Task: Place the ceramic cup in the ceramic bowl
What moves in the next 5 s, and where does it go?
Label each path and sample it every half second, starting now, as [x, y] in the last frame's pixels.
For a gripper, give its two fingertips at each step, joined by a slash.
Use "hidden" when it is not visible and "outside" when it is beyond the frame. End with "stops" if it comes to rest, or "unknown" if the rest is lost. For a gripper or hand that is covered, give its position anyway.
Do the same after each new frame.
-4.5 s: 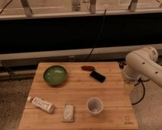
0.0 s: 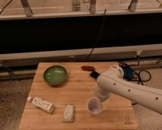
translucent white cup: [95, 106] [95, 106] [95, 106] [95, 106] [95, 106] [95, 106] [96, 104] [98, 104] [98, 101] [97, 100] [96, 97]
robot's right gripper: [102, 109]/[91, 92] [101, 111]/[90, 94] [103, 113]/[90, 94] [106, 124]/[90, 104] [104, 125]/[90, 106] [105, 120]/[93, 102] [104, 118]/[96, 106] [101, 112]/[99, 110] [100, 109]/[99, 108] [100, 107]/[99, 106] [99, 104]/[99, 103]

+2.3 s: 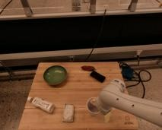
translucent white cup: [95, 106] [95, 105] [98, 104] [98, 102] [98, 100] [97, 98] [96, 95] [94, 91] [89, 88] [84, 85] [79, 82]
robot's right gripper: [104, 121]/[91, 103] [105, 120]/[94, 104] [101, 114]/[98, 109] [101, 110]/[100, 109] [100, 108]/[99, 106] [100, 106]/[99, 104] [99, 103]/[98, 102] [98, 98]/[97, 97] [92, 95]/[91, 94] [87, 91]/[86, 90] [82, 87]/[82, 87]

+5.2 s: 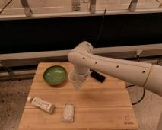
translucent white cup: [76, 81] [70, 77] [64, 74] [61, 72] [59, 71] [57, 71] [56, 71] stops
robot's right gripper: [81, 86]/[80, 85] [74, 81]/[73, 81] [70, 77]/[69, 77] [66, 76]/[65, 75] [64, 75]/[63, 74] [62, 74]/[61, 74] [61, 74]/[60, 74] [61, 74]/[60, 74] [61, 74]/[60, 73] [61, 74]/[59, 73] [62, 74]/[59, 72]

